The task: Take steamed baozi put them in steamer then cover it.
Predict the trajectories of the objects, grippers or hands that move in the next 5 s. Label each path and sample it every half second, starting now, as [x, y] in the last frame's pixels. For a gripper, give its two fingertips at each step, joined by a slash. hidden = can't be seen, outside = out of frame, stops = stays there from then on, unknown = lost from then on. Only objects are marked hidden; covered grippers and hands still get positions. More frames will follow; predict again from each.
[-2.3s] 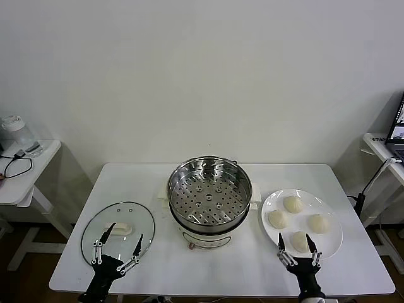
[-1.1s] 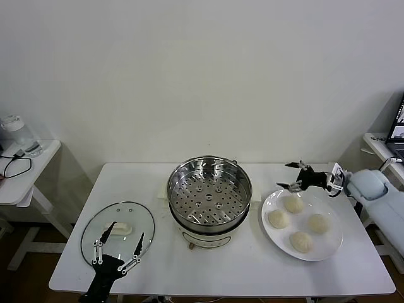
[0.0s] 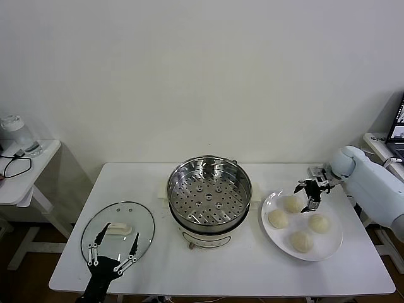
white baozi: [293, 204] [290, 194] [279, 181] [241, 157] [218, 167] [209, 176] stops
robot's right gripper: [297, 194]/[304, 214] [295, 196]/[301, 211] [273, 162]/[285, 177] [229, 153]/[247, 162] [210, 166]/[229, 171] [203, 175]/[221, 179] [202, 170]/[224, 177] [252, 158]/[267, 177] [283, 187]/[293, 208] [283, 207]/[291, 227] [278, 210]/[286, 230]

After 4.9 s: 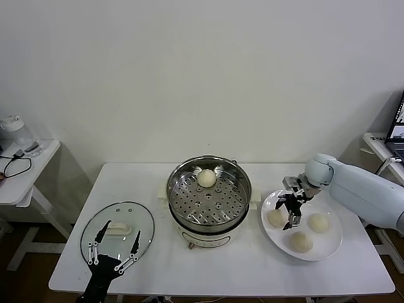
white baozi: [278, 218] [277, 205] [277, 192] [250, 176] [210, 181] [193, 197] [192, 201] stops
robot's left gripper: [108, 223]/[139, 233] [107, 223]/[139, 233] [109, 220]/[140, 231] [111, 218]/[142, 229] [109, 217]/[140, 227] [108, 217]/[140, 227] [105, 216]/[138, 226] [112, 215]/[144, 226] [110, 217]/[142, 228] stops
robot's right gripper: [279, 210]/[287, 230] [277, 211]/[283, 227] [279, 195]/[286, 210] [243, 161]/[254, 177] [200, 181]/[211, 196] [189, 191]/[200, 208] [192, 180]/[205, 201] [269, 170]/[282, 192] [300, 211]/[315, 233] [302, 230]/[316, 252] [300, 232]/[311, 249]

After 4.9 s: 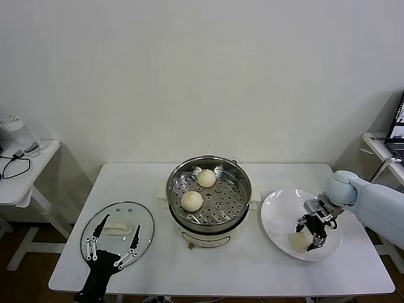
white baozi: [301, 242] [287, 208] [252, 181] [227, 189] [221, 206] [220, 211] stops
robot's right gripper: [300, 234]/[311, 252] [290, 199]/[303, 215] [240, 167]/[258, 178] [216, 193]/[236, 195] [214, 207]/[234, 205] [214, 214]/[234, 210] [211, 206]/[236, 203] [235, 159]/[258, 173] [304, 168]/[315, 190] [320, 201]/[328, 223] [319, 212]/[326, 233]

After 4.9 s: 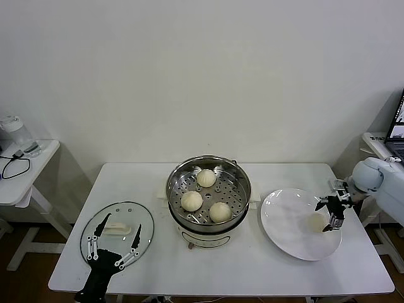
white baozi: [319, 223] [318, 223] [311, 203] [270, 167] [238, 172] [235, 180] [233, 188] [231, 190] stops
robot's left gripper: [108, 216]/[141, 227] [106, 216]/[138, 227] [106, 215]/[139, 226] [108, 213]/[141, 224] [107, 211]/[140, 223] [105, 212]/[139, 223] [105, 212]/[138, 223] [105, 212]/[138, 223] [100, 203]/[135, 213] [94, 194]/[129, 204] [92, 200]/[120, 212]
robot's right gripper: [320, 211]/[327, 233] [317, 215]/[323, 233] [308, 196]/[315, 212] [268, 160]/[277, 176] [236, 166]/[246, 181] [230, 178]/[240, 192] [230, 182]/[241, 196] [227, 178]/[241, 196] [213, 159]/[224, 182] [242, 99]/[225, 121] [316, 130]/[288, 134]

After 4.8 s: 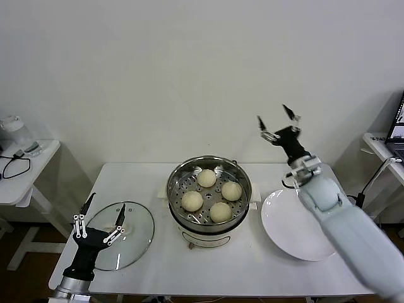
glass lid with cream handle: [117, 236] [117, 236] [117, 236] [117, 236] [117, 236] [117, 236] [127, 226] [151, 202] [174, 178] [197, 180] [207, 185]
robot's left gripper: [93, 195]/[125, 206] [95, 217]/[114, 231] [101, 226]/[113, 239] [108, 221]/[116, 234] [110, 212]/[118, 225] [113, 213]/[116, 221] [111, 214]/[112, 216] [88, 173]/[90, 175] [144, 150]/[147, 152] [189, 155]/[190, 157] [201, 160]/[202, 162]
robot's right gripper: [288, 107]/[263, 118] [330, 167]/[303, 167] [333, 197]/[307, 194] [332, 205]/[305, 202] [334, 208]/[307, 205] [335, 206]/[308, 203] [334, 206]/[306, 202] [332, 205]/[305, 202] [333, 205]/[306, 201] [331, 205]/[305, 200] [329, 206]/[303, 201]

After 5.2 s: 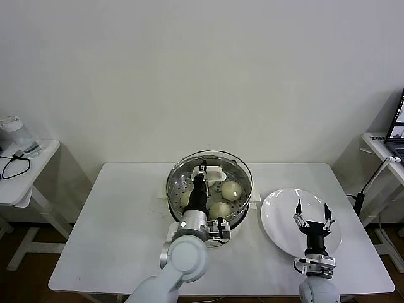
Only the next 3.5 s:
robot's left gripper: [204, 160]/[204, 163] [207, 165]/[207, 167] [209, 165]/[209, 167] [208, 166]/[208, 168] [207, 166]/[207, 169] [207, 163]/[207, 174] [205, 165]/[206, 184] [177, 156]/[191, 176]
robot's right gripper: [328, 206]/[302, 201] [327, 206]/[301, 202] [326, 207]/[300, 203] [324, 207]/[299, 203] [324, 205]/[298, 202] [322, 205]/[296, 201] [322, 203]/[296, 200] [318, 203]/[292, 200]

